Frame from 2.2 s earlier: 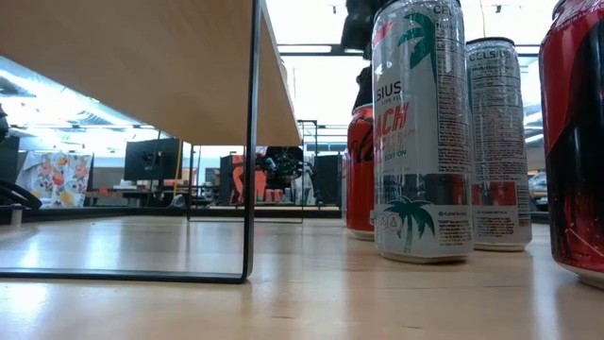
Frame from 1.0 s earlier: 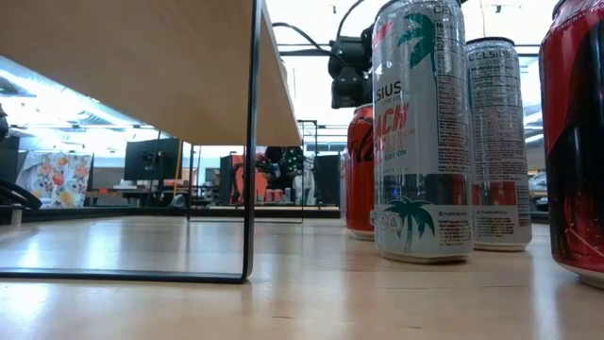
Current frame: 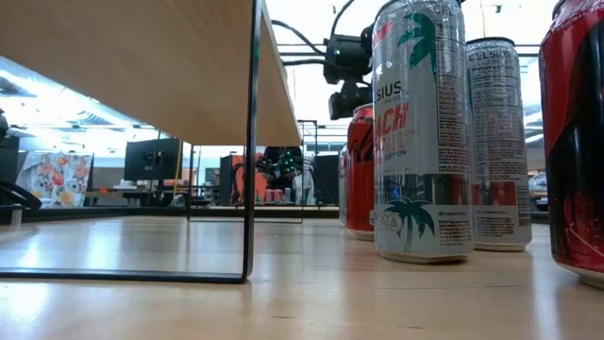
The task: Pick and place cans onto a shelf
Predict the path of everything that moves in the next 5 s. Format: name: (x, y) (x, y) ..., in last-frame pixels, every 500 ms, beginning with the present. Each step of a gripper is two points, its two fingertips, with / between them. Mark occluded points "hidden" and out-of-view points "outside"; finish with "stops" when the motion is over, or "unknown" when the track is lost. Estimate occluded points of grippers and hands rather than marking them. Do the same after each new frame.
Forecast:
silver Diet Coke can: (361, 186) (364, 154) (347, 94) (349, 75) (324, 36) (298, 8) (277, 2) (277, 4) (267, 1) (261, 0) (258, 2)
robot's left gripper: outside outside outside outside outside outside outside outside (229, 19)/outside (250, 39)/outside (238, 55)/(244, 19)
robot's right gripper: (373, 181)/(361, 182) (370, 155)/(358, 160) (354, 83)/(343, 97) (360, 63)/(344, 81) (323, 15)/(327, 46) outside/(305, 22) outside/(284, 16) outside/(285, 15) outside/(278, 1) outside outside/(259, 15)

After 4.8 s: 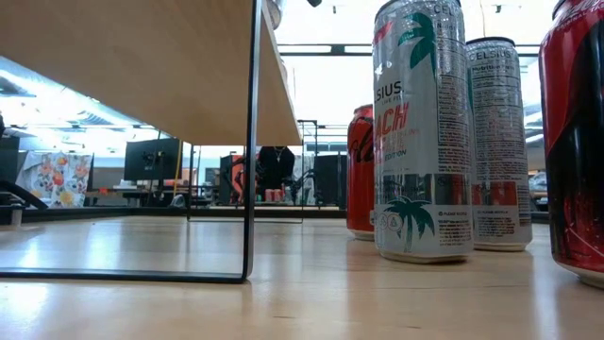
silver Diet Coke can: (259, 0) (257, 4) (260, 11) (261, 24) (267, 44) (270, 62) (267, 71) (267, 72) (265, 72) (256, 74) hidden
robot's left gripper: (250, 38)/outside (230, 68)/(235, 38) (227, 73)/(234, 39) (223, 77)/(228, 40) (195, 54)/(192, 17) (185, 30)/outside (181, 33)/outside (181, 33)/outside (187, 34)/(182, 1) stops
robot's right gripper: outside outside/(255, 31) outside/(256, 35) (259, 10)/(263, 44) (265, 40)/(271, 66) (266, 52)/(275, 77) (253, 30)/(264, 56) outside/(300, 27) (288, 39)/(296, 65) (281, 87)/(293, 97) (318, 80)/(324, 92)

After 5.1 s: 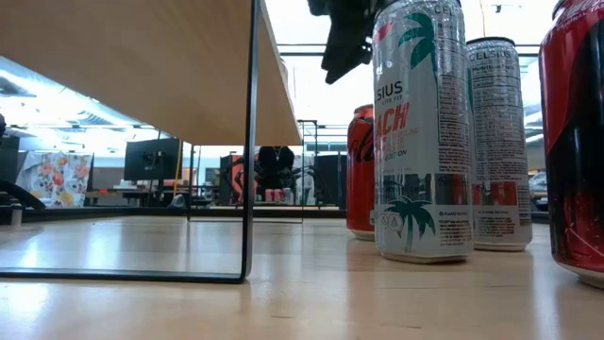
robot's left gripper: (187, 37)/(183, 2) (190, 34)/(185, 1) (214, 37)/(211, 9) (228, 76)/(236, 61) (213, 66)/(218, 45) (181, 53)/(182, 31) (176, 29)/(174, 5) (181, 6)/outside (182, 6)/outside (183, 6)/outside (183, 7)/outside
robot's right gripper: (325, 70)/(329, 84) (410, 37)/(401, 69) (299, 45)/(308, 64) (277, 54)/(288, 72) (253, 56)/(264, 77) (223, 60)/(236, 82) (241, 60)/(254, 80) (370, 29)/(367, 59) (514, 8)/(484, 58) outside/(572, 65) outside/(568, 125)

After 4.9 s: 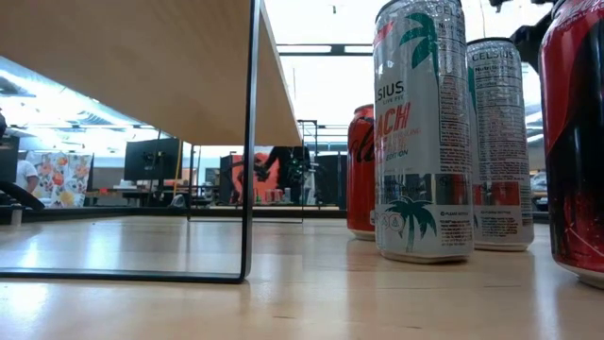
silver Diet Coke can: hidden hidden (542, 173) hidden hidden hidden (291, 48) (299, 28) (302, 6) (301, 0) (277, 14)
robot's left gripper: (183, 7)/outside outside outside outside outside outside outside outside outside outside outside
robot's right gripper: outside/(568, 111) outside/(560, 162) (554, 162)/(514, 171) (492, 145)/(472, 152) (395, 73)/(388, 90) (311, 20)/(314, 44) (284, 20)/(292, 48) (285, 11)/(291, 42) outside/(304, 1) outside outside/(268, 20)

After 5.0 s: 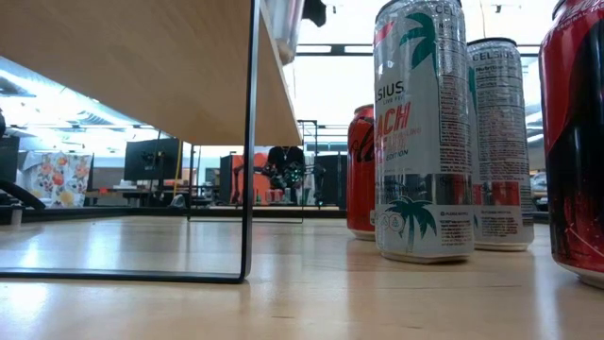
silver Diet Coke can: (277, 14) (271, 43) (266, 67) (263, 72) stops
robot's right gripper: outside/(268, 20) (248, 34)/(262, 60) (243, 38)/(258, 65) outside/(268, 20) outside/(319, 28) (324, 7)/(330, 45) (332, 20)/(333, 52) (343, 11)/(334, 43) (351, 22)/(337, 51) (373, 39)/(351, 71) (374, 38)/(353, 68)

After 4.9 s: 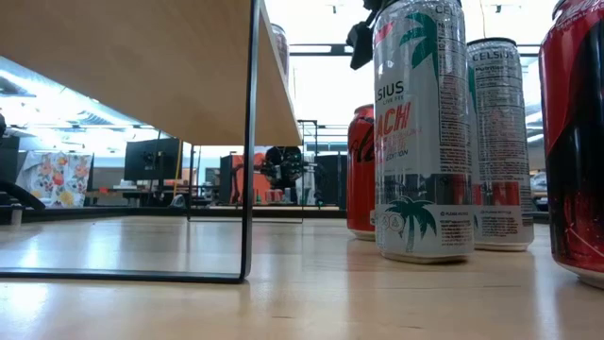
robot's right gripper: (376, 37)/(354, 68) (358, 33)/(346, 67) (360, 52)/(346, 86) (369, 73)/(355, 102) (381, 63)/(363, 95) (419, 10)/(396, 58) outside/(445, 36) (443, 34)/(468, 73) (443, 54)/(476, 92) (467, 92)/(494, 118) (510, 96)/(462, 118)

